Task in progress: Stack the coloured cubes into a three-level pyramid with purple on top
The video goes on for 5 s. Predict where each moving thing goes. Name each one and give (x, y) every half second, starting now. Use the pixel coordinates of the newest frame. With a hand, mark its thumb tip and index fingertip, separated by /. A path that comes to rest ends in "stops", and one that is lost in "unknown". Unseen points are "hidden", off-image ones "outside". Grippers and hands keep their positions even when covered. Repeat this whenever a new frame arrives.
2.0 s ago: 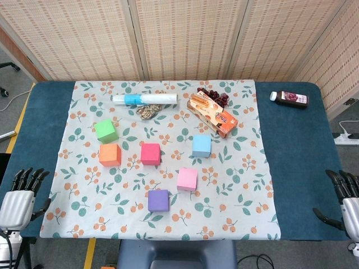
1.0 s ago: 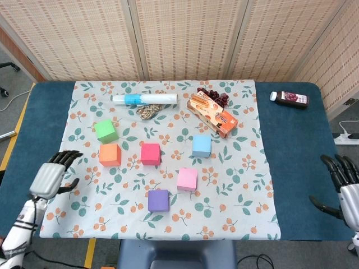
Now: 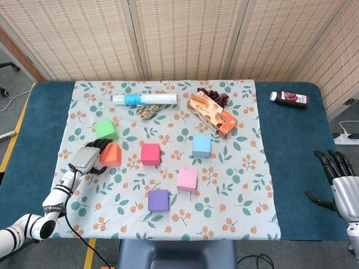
orange cube: (110, 155) (110, 155) (117, 153) (128, 153) (133, 152) stops
left robot hand: (107, 167)/(112, 140) (108, 166)/(113, 142) (115, 162)/(120, 141) (126, 161)/(133, 140) (132, 160)/(139, 140) (134, 161)/(141, 141) (134, 161)/(142, 141) (135, 161)/(142, 141) (132, 162)/(142, 137) (132, 162)/(142, 137) (124, 156)/(136, 131)
right robot hand: (305, 192)/(314, 151) (306, 193)/(314, 152) (305, 193)/(314, 152) (308, 194)/(318, 154) (309, 194)/(320, 155) stops

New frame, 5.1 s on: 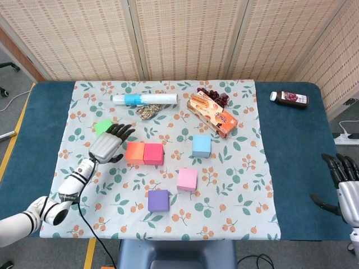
pink cube: (187, 179) (187, 179) (187, 179) (187, 179) (187, 179) (187, 179) (187, 179) (185, 175) (181, 162) (180, 153) (179, 151)
left robot hand: (122, 155)/(135, 130) (126, 151)/(139, 128) (121, 152)/(133, 128) (110, 154)/(119, 127) (87, 175)/(95, 146) (88, 180)/(95, 151) stops
right robot hand: (311, 194)/(322, 155) (311, 194)/(323, 155) (299, 194)/(305, 154) (278, 193)/(275, 152) (219, 192)/(208, 156) (197, 191)/(186, 159) (191, 191)/(181, 160) (188, 186)/(180, 162) (184, 173)/(175, 153) (184, 163)/(175, 144) (181, 161)/(173, 142)

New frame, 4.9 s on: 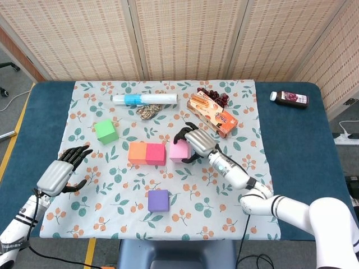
pink cube: (179, 151) (176, 153) (175, 154) (176, 155) (179, 156) (178, 156) (178, 155) (176, 154) (173, 153) stops
right robot hand: (182, 160)/(174, 142) (179, 163)/(171, 144) (178, 164)/(170, 145) (180, 165)/(167, 136) (182, 165)/(169, 133) (181, 166)/(171, 142) (180, 165)/(171, 142) (179, 164)/(169, 142) (176, 163)/(166, 141) (175, 162)/(165, 141) (174, 162)/(165, 141)

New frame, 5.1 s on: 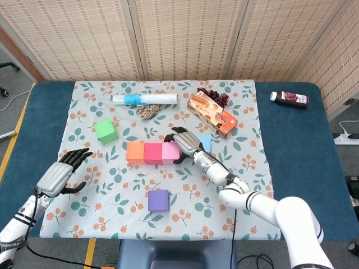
green cube: (106, 131) (106, 131) (106, 131) (106, 131) (106, 131) (106, 131) (106, 131) (106, 131) (106, 131) (106, 126) (115, 124)
left robot hand: (85, 183)/(92, 153) (85, 183)/(92, 153) (85, 183)/(92, 153) (85, 183)/(91, 153) (85, 183)/(91, 153) (84, 174)/(90, 144) (88, 158)/(91, 130) (97, 145)/(99, 119) (104, 140)/(103, 116) (104, 134)/(104, 113) (111, 133)/(113, 112)
right robot hand: (173, 162)/(164, 141) (174, 163)/(165, 142) (173, 163)/(164, 142) (172, 163)/(163, 142) (171, 164)/(160, 135) (183, 159)/(173, 126) (218, 159)/(211, 121) (252, 168)/(251, 128) (257, 171)/(257, 130) (260, 170)/(262, 130) (263, 172)/(267, 131)

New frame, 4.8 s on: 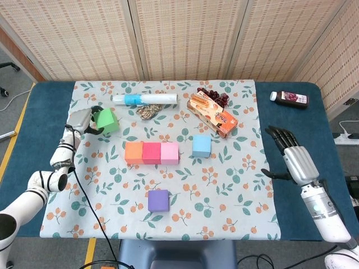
green cube: (106, 121) (127, 129) (138, 142) (141, 147) stops
left robot hand: (104, 129)/(103, 109) (121, 138)/(127, 117) (131, 151)/(140, 130) (135, 155)/(144, 135) (135, 155)/(143, 134) (135, 155)/(143, 134) (134, 154)/(143, 133) (133, 154)/(143, 133) (133, 155)/(144, 132) (129, 152)/(139, 126) (121, 153)/(128, 124)
right robot hand: (261, 170)/(265, 129) (264, 174)/(270, 133) (267, 179)/(273, 137) (268, 180)/(274, 139) (268, 179)/(275, 138) (269, 178)/(276, 137) (269, 179)/(276, 137) (270, 179)/(276, 137) (270, 179)/(277, 137) (270, 179)/(275, 137) (260, 174)/(262, 132)

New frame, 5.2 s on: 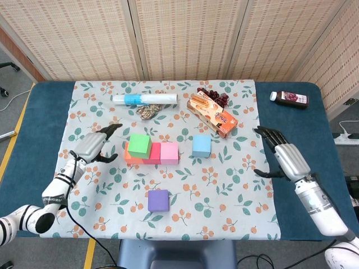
left robot hand: (117, 155)/(122, 124) (130, 157)/(139, 129) (136, 156)/(145, 129) (139, 153)/(145, 132) (139, 154)/(146, 133) (139, 155)/(146, 134) (139, 155)/(146, 133) (138, 156)/(146, 128) (131, 157)/(138, 128) (106, 157)/(110, 127) (100, 163)/(103, 133)
right robot hand: (254, 170)/(254, 129) (260, 166)/(264, 124) (263, 167)/(267, 126) (265, 167)/(270, 126) (268, 168)/(273, 126) (268, 168)/(273, 126) (268, 168)/(273, 126) (268, 168)/(274, 127) (264, 167)/(268, 126) (240, 160)/(237, 123) (216, 156)/(210, 127)

